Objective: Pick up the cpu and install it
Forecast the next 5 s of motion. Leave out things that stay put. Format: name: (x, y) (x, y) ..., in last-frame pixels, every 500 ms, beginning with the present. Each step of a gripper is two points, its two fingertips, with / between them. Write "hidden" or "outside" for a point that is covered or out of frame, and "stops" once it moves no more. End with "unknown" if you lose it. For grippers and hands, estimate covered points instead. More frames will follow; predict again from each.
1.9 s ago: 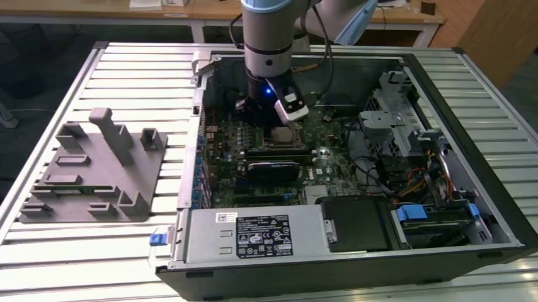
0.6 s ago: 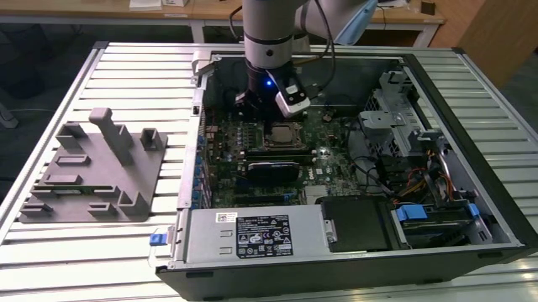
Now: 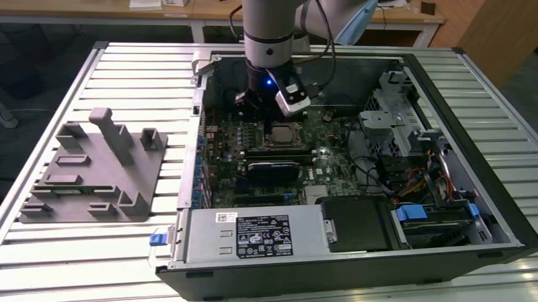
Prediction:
gripper: (267, 131)/(267, 131) (270, 131)/(270, 131) (277, 131)/(277, 131) (282, 131)/(281, 131) (282, 129)/(282, 129) (282, 126)/(282, 126) (282, 125)/(282, 125) (282, 125)/(282, 125) (282, 125)/(282, 125) (279, 125)/(279, 125) (274, 125)/(274, 125)

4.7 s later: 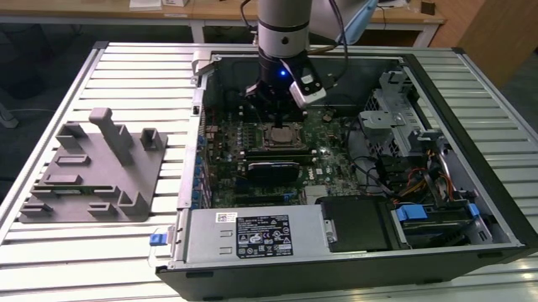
gripper: (277, 125)/(277, 125) (272, 125)/(271, 125) (266, 125)/(266, 125) (260, 125)/(260, 125) (254, 125)/(254, 125) (249, 125)/(248, 125) (246, 124)/(246, 124) (246, 118)/(245, 118) (245, 113)/(245, 113) (245, 110)/(245, 110) (245, 108)/(245, 108)

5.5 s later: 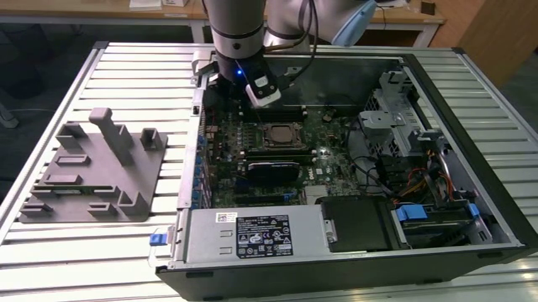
thin metal CPU socket lever: (256, 112) (256, 112) (259, 111) (264, 110) (273, 114) (277, 117) stops
gripper: (245, 107)/(245, 107) (247, 107)/(247, 107) (253, 107)/(252, 107) (259, 107)/(259, 107) (266, 107)/(265, 107) (267, 107)/(267, 107) (267, 107)/(267, 107) (268, 109)/(268, 109) (270, 110)/(270, 110) (272, 112)/(272, 112) (275, 113)/(274, 113)

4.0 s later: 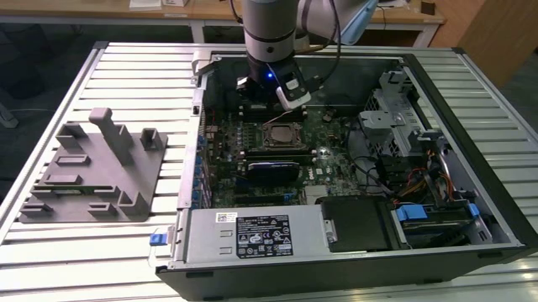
gripper: (270, 110)/(270, 110) (272, 112)/(272, 112) (275, 113)/(274, 113) (277, 114)/(277, 114) (280, 114)/(279, 114) stops

